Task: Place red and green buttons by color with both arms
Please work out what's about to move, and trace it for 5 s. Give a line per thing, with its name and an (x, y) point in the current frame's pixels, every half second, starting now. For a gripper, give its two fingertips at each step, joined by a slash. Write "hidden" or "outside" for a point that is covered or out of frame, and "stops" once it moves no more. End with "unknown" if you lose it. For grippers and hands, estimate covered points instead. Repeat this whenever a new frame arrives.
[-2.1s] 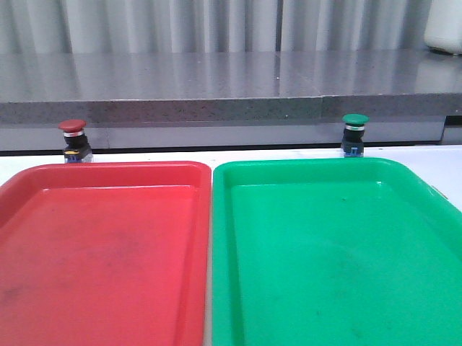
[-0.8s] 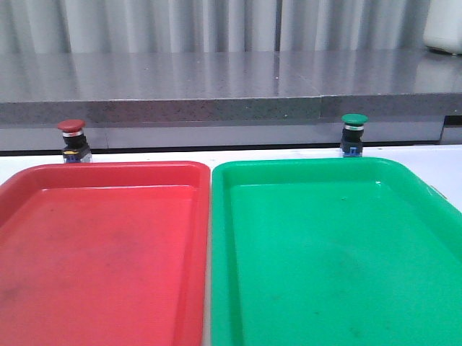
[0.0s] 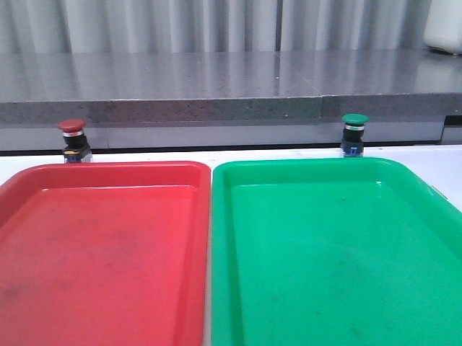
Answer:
red push button: (75, 143) (75, 143) (75, 143) (68, 140) (55, 136) (42, 132) (68, 199) (75, 216) stops
robot's left gripper: outside outside/(41, 25) (57, 107)/(95, 109) (55, 121)/(91, 123) (65, 116)/(85, 116) (16, 58)/(41, 59) (71, 172)/(96, 176) (66, 156)/(114, 160) outside outside outside

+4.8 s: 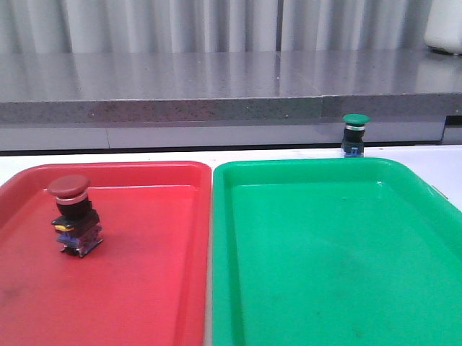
green push button: (354, 137) (354, 137) (354, 137) (354, 137) (354, 137) (353, 147) (352, 174) (351, 202) (350, 212) stops
robot's right gripper: outside outside (458, 37)/outside (356, 94)/(404, 94) (335, 132)/(374, 133) (344, 125)/(367, 125) (340, 62)/(368, 63) (329, 185)/(359, 182) (323, 207)/(359, 201) (337, 72)/(374, 74) outside

